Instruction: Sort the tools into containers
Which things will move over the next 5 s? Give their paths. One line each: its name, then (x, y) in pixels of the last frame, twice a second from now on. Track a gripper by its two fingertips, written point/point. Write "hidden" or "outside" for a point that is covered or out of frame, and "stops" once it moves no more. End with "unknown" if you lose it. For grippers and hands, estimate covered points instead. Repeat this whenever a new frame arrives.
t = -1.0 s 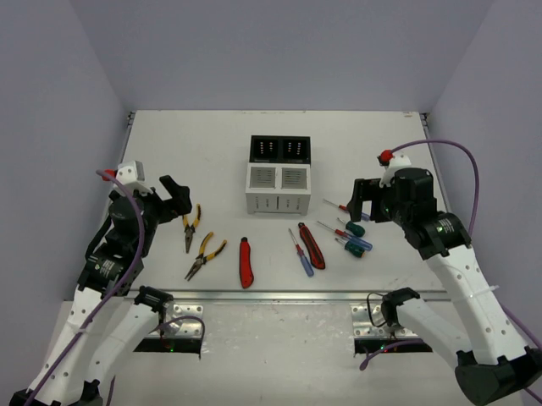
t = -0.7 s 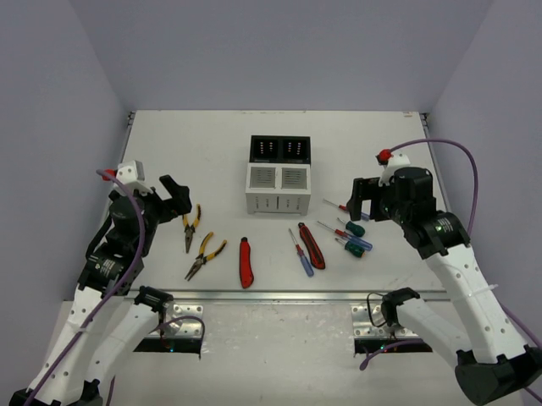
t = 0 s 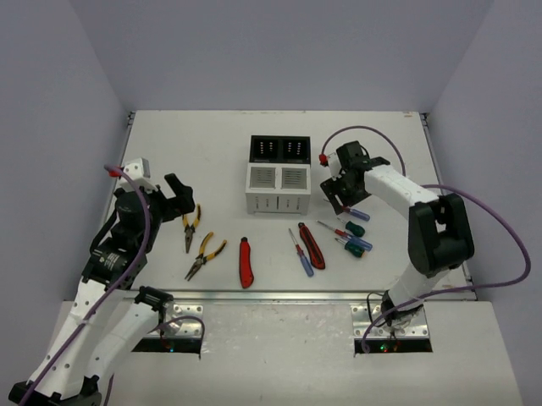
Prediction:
small blue-and-red screwdriver: (347, 210) (348, 210) (355, 207) (348, 168) (295, 120) (291, 137) (291, 156) stops
robot's left gripper: (158, 196)/(190, 189) (163, 197)/(194, 191) (168, 197)/(199, 192) (169, 197)/(201, 193) (171, 198)/(202, 194) (172, 197)/(203, 194) (169, 196)/(200, 192) (165, 195)/(196, 191) (167, 195)/(198, 192) (168, 196)/(200, 193) (171, 196)/(202, 195)
robot's right gripper: (337, 212)/(354, 203) (335, 209)/(343, 204) (346, 200)/(346, 200) (345, 138)/(345, 138) (291, 113)/(291, 113) (287, 129)/(289, 128) (313, 144)/(336, 134) (341, 228)/(354, 223) (321, 226)/(331, 218) (320, 226)/(326, 220) (324, 228)/(325, 226)

